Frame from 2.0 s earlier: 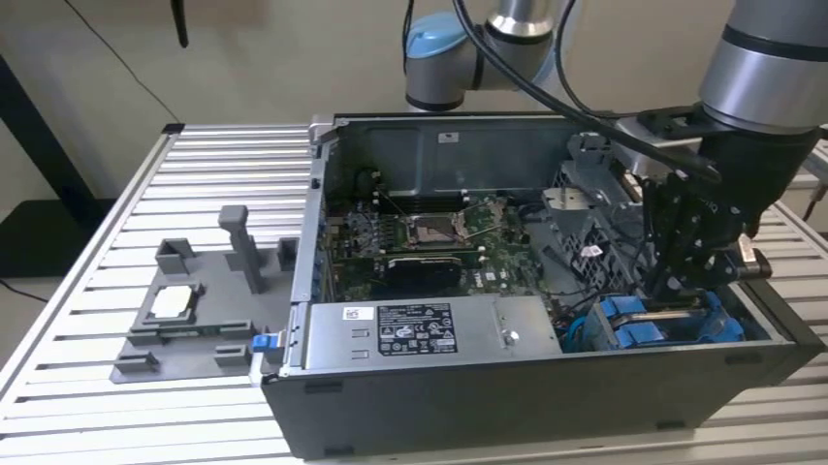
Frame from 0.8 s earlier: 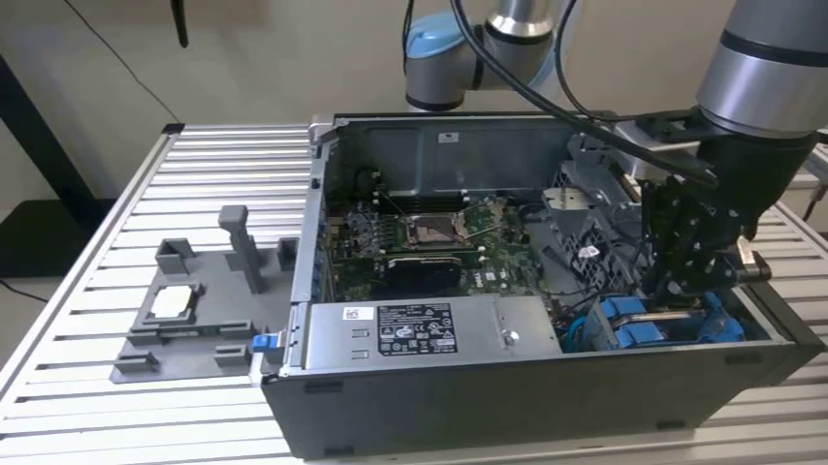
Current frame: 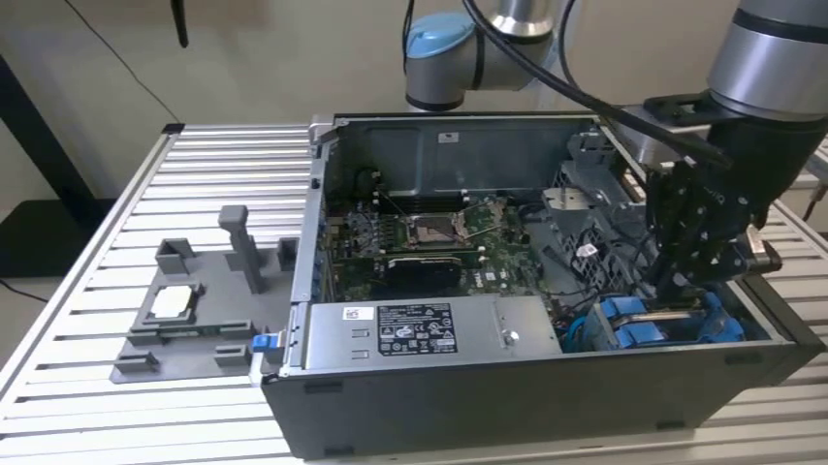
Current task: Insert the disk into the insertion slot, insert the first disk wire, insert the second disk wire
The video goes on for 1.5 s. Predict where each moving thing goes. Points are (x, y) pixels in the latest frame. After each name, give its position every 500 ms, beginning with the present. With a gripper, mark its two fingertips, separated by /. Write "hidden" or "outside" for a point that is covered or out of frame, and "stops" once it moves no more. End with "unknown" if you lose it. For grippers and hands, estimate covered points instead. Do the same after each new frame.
gripper: (657, 283)/(665, 294) (663, 274)/(671, 285) (666, 269)/(675, 279) (667, 268)/(676, 279)

